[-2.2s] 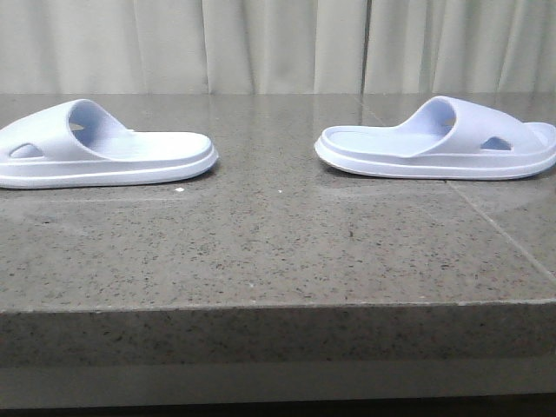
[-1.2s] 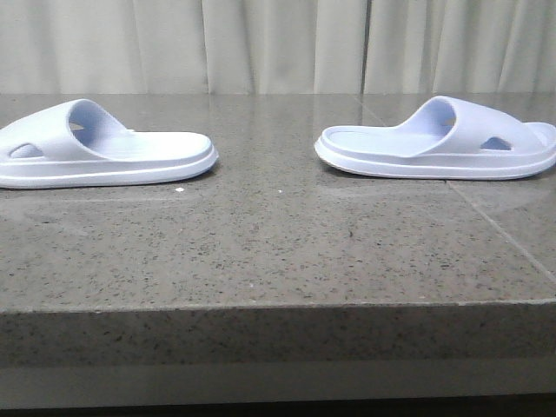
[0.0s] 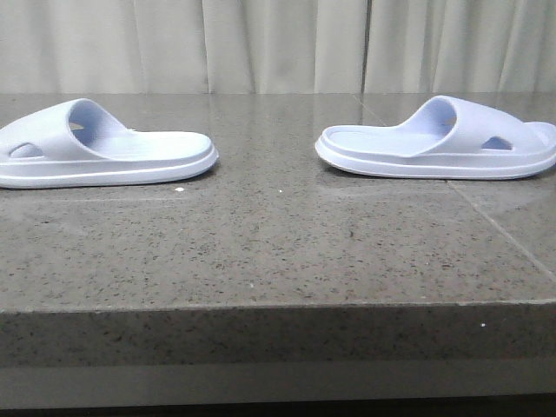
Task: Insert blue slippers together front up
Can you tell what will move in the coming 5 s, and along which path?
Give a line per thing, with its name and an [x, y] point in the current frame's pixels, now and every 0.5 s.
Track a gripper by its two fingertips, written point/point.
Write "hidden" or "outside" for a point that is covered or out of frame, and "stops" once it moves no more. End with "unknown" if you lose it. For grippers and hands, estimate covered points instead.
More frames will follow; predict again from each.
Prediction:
light blue slipper: [99, 151] [99, 151] [99, 151] [99, 151] [98, 151] [97, 150] [97, 150] [97, 150] [107, 126] [119, 95] [130, 64]

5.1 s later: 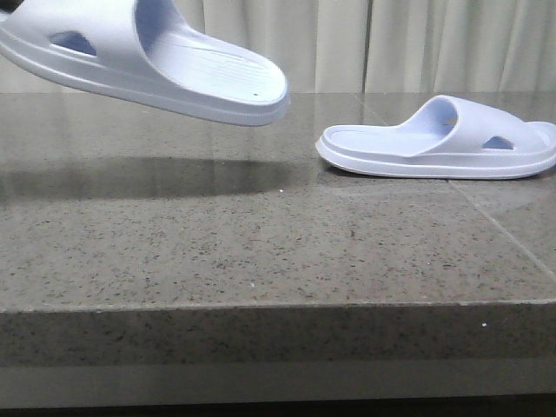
light blue slipper: [133, 57] [139, 87] [141, 98] [141, 99] [140, 100] [140, 100] [144, 99] [184, 129] [229, 172] stops
light blue slipper: [443, 145] [443, 145] [443, 145] [443, 145] [443, 145] [440, 145] [445, 124] [470, 80] [456, 81] [387, 125] [360, 130]
left gripper: [21, 6]/[9, 28] [16, 20]/[4, 47] [15, 26]/[2, 54] [15, 27]/[2, 55] [15, 28]/[2, 56] [15, 28]/[2, 56] [20, 28]/[6, 56] [70, 77]/[54, 102] [125, 146]/[108, 166] [126, 154]/[109, 174] [124, 154]/[107, 174]
right gripper: outside outside outside outside outside outside [527, 86]/[544, 104] [536, 37]/[551, 57] outside [493, 71]/[513, 91] [490, 71]/[515, 92]

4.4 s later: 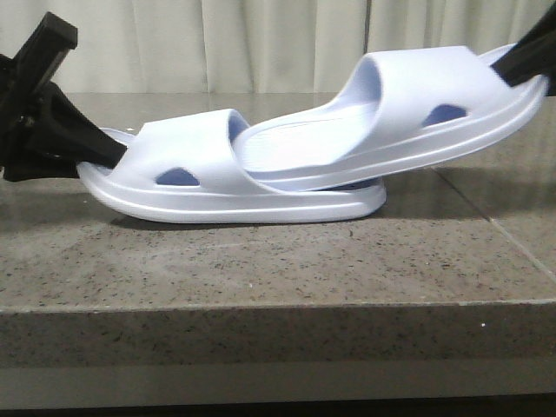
light blue slipper: [394, 123] [366, 129] [339, 134] [311, 139] stops
left gripper: [126, 155]/[109, 175] [124, 154]/[108, 174] [123, 153]/[106, 173] [121, 152]/[104, 172] [125, 146]/[99, 180] outside outside outside outside outside outside
right gripper: [493, 71]/[513, 90] [491, 71]/[514, 92] [488, 70]/[516, 93] [486, 70]/[518, 94] [518, 82]/[552, 107] outside outside outside outside outside outside

